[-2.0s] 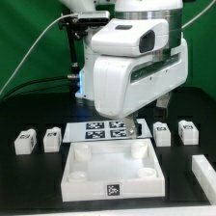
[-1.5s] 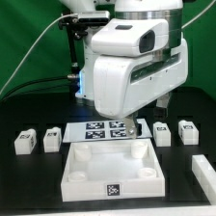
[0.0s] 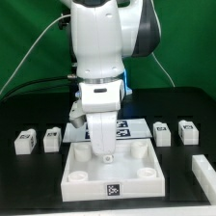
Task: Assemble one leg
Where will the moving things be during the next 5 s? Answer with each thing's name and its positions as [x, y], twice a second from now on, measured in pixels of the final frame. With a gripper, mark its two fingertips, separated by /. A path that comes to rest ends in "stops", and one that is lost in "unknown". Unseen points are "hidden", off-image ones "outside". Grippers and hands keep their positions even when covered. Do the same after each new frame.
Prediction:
white square tabletop: [112, 170] [112, 172] [111, 173] [128, 178] [152, 185] [158, 186] stops
gripper: [108, 161]/[108, 145] [108, 154]/[108, 152] [108, 153]/[108, 152] [115, 157]/[115, 155] [143, 166]/[142, 165] [144, 166]/[144, 165] [145, 174]/[142, 158] [144, 175]/[142, 158] [146, 169]/[146, 153] [170, 128]/[188, 117] [173, 125]/[204, 117]

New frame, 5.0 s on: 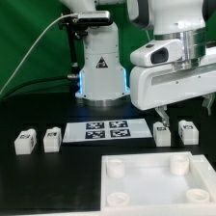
white table leg with tags: [188, 132] [188, 132] [188, 132] [188, 132] [188, 132] [188, 132] [192, 132] [192, 132] [191, 128] [189, 112] [189, 104]
gripper: [173, 125]/[204, 117] [187, 126]/outside [183, 123]/[214, 120] [179, 122]/[210, 121] [182, 127]/[213, 126] [180, 134]/[210, 133] [187, 134]/[201, 133] [187, 134]/[201, 133] [185, 131]/[199, 130] [181, 104]/[197, 102] [178, 105]/[195, 101]

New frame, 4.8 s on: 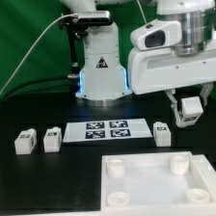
white table leg with tags: [189, 112] [188, 92] [184, 98] [193, 129] [204, 164] [200, 170] [199, 172] [197, 173] stops
gripper: [182, 109]/[198, 106] [174, 83]/[195, 79] [171, 90]/[191, 87] [179, 113]/[201, 109] [191, 150]/[213, 146] [189, 158]/[210, 153] [187, 162]/[207, 158] [184, 163]/[209, 159] [174, 166]/outside [173, 166]/outside [176, 161]/outside

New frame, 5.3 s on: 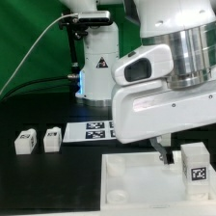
gripper: [174, 162]/outside [174, 168]/outside [186, 166]/[208, 162] [184, 163]/[203, 167] [192, 159]/[203, 168] [189, 156]/outside [180, 160]/outside [178, 163]/outside [191, 160]/[214, 161] [191, 158]/[204, 165] [191, 157]/[209, 167]

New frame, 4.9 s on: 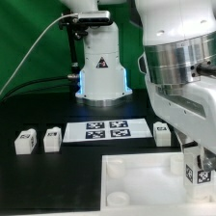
gripper: [194, 157]/[205, 165] [179, 159]/outside [183, 164]/outside [190, 161]/outside [192, 157]/[211, 163] [192, 156]/[201, 165] [176, 155]/outside [179, 159]/outside [192, 160]/outside [191, 159]/[213, 163] [193, 156]/[203, 165]

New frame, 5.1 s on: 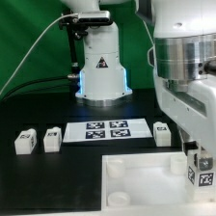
white table leg with tags: [201, 177] [199, 177] [199, 177] [199, 177] [197, 178] [197, 178] stops
gripper: [193, 156]/[203, 165] [179, 154]/outside [175, 157]/outside [172, 165]/outside [184, 161]/[207, 161] [188, 159]/[207, 164] [196, 157]/[202, 166] [183, 157]/[210, 171] [172, 162]/outside [178, 172]/outside [186, 169]/[212, 164]

